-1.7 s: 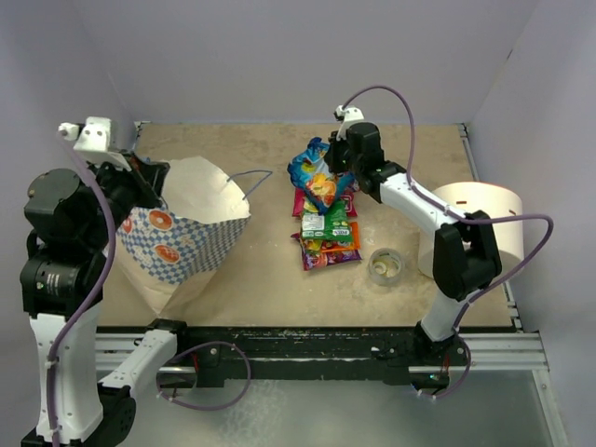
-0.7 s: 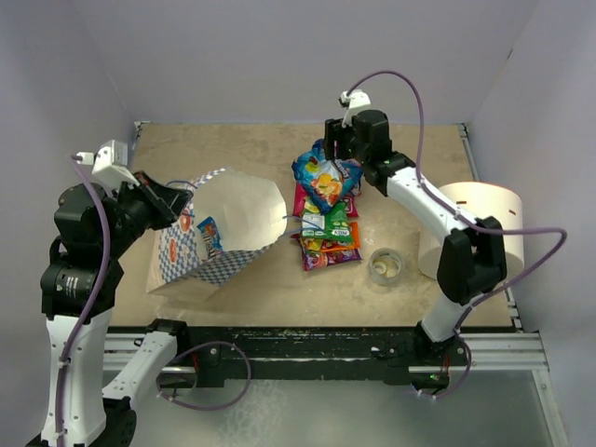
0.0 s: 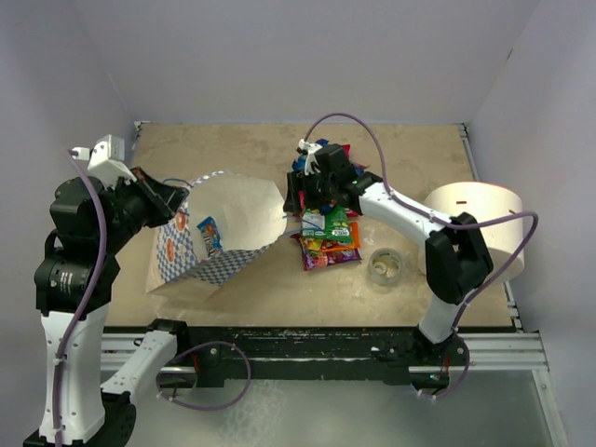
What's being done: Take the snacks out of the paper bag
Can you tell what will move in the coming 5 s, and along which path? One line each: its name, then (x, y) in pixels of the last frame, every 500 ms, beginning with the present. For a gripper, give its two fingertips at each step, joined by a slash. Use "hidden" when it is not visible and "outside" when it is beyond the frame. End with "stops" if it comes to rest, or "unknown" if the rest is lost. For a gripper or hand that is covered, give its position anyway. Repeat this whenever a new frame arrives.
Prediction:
blue checkered paper bag: (215, 235) (195, 233) (189, 238) (195, 254) (195, 255) (213, 211) (213, 230) (213, 246) (210, 245) stops
small blue candy packet: (210, 237) hidden hidden (188, 251) hidden (216, 206) (210, 222) (205, 235) (207, 233) (205, 233) hidden
small red snack packet: hidden hidden hidden (181, 278) hidden hidden hidden (198, 253) stops
robot's left gripper: (187, 189)/(187, 189) (184, 163)/(184, 163) (214, 164)/(214, 164) (191, 244)/(191, 244) (210, 205)/(210, 205) (229, 129)/(229, 129) (213, 207)/(213, 207) (211, 214)/(211, 214) (212, 210)/(212, 210) (214, 211)/(214, 211) (220, 216)/(220, 216)
robot's right gripper: (284, 208)/(302, 203) (268, 228)/(268, 228) (236, 257)/(236, 257) (246, 259)/(247, 258) (249, 266)/(249, 265) (268, 222)/(268, 222) (252, 255)/(262, 251) (273, 266)/(283, 242) (232, 276)/(227, 254) (219, 255)/(214, 236) (211, 246)/(207, 229)

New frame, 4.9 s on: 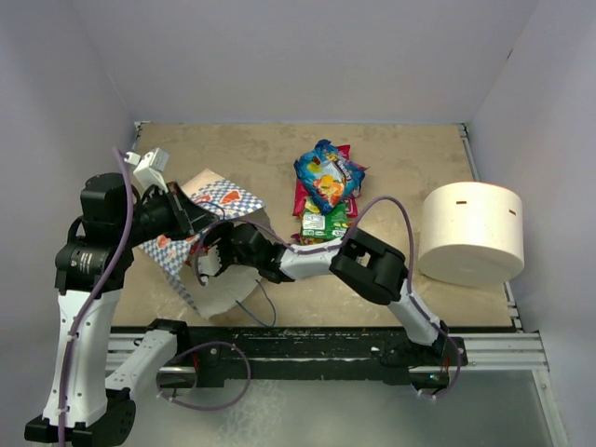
blue checkered paper bag: (207, 243) (208, 239) (210, 237) (218, 239) (222, 241) stops
small blue candy packet: hidden hidden hidden (224, 230) (228, 262) (273, 260) (311, 214) (320, 202) (324, 209) stops
small red snack packet: (197, 250) (198, 250) (200, 248) (208, 245) (215, 246) stops
robot's left gripper: (219, 216)/(219, 216) (221, 214)/(221, 214) (218, 219)/(218, 219) (212, 213)/(212, 213) (213, 206)/(213, 206) (202, 204)/(202, 204) (197, 211)/(197, 211) (202, 212)/(202, 212) stops
robot's right gripper: (212, 247)/(207, 229) (209, 237)/(207, 218) (204, 217)/(204, 211) (209, 220)/(209, 220) (215, 273)/(215, 273) (267, 285)/(267, 285) (337, 194)/(337, 194) (319, 193)/(319, 193) (313, 212)/(321, 198) (298, 262)/(301, 241) (239, 288)/(239, 265)

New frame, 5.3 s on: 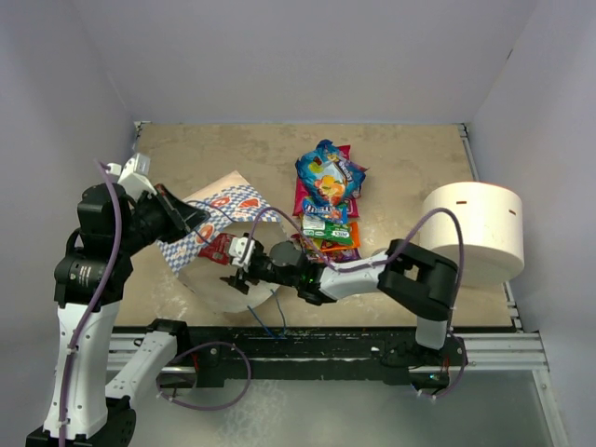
blue checkered paper bag: (223, 243) (222, 243) (217, 235) (216, 234) (217, 240) (218, 245) (219, 247) (222, 247) (232, 240) (238, 244) (240, 242)
small red snack packet: (216, 248) (212, 248) (208, 238) (209, 237) hidden hidden hidden hidden (240, 277) (251, 261) (280, 223)
robot's left gripper: (209, 212)/(209, 212) (216, 212)/(216, 212) (218, 210)/(218, 210) (218, 202)/(218, 202) (223, 201)/(223, 201) (227, 200)/(227, 200) (216, 209)/(216, 209) (210, 215)/(210, 215) (211, 204)/(211, 204) (210, 189)/(210, 189) (211, 177)/(211, 177)
robot's right gripper: (220, 277)/(229, 250) (199, 262)/(216, 233) (201, 266)/(217, 239) (211, 273)/(223, 242) (195, 253)/(208, 231) (192, 260)/(207, 232) (207, 252)/(215, 240) (218, 250)/(220, 247) (230, 276)/(230, 273) (235, 273)/(236, 269) (272, 194)/(275, 190)

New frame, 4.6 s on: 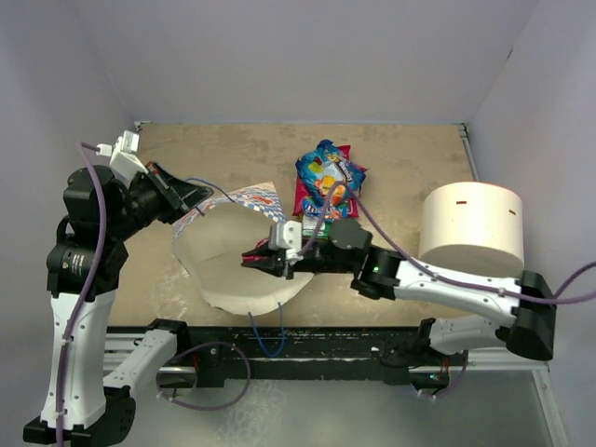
blue checkered paper bag: (239, 248) (241, 240) (242, 232) (213, 227) (203, 226) stops
small red snack packet: (256, 253) (288, 212) (319, 171) (323, 169) hidden hidden (315, 202) (318, 203) stops
robot's left gripper: (211, 189)/(211, 189) (207, 170)/(207, 170) (208, 161)/(208, 161) (167, 176)/(167, 176) (148, 187)/(164, 168) (121, 187)/(152, 162) (114, 178)/(147, 155) (115, 176)/(149, 154) (118, 168)/(157, 157) (143, 154)/(185, 172) (170, 171)/(201, 184)
robot's right gripper: (241, 261)/(241, 256) (283, 173)/(287, 169) (313, 155)/(317, 152) (315, 161)/(319, 159) (308, 186)/(311, 184) (304, 191)/(307, 189) (306, 198)/(308, 195) (303, 204)/(318, 191) (309, 173)/(343, 158) (400, 170)/(441, 172) (452, 191)/(490, 201)

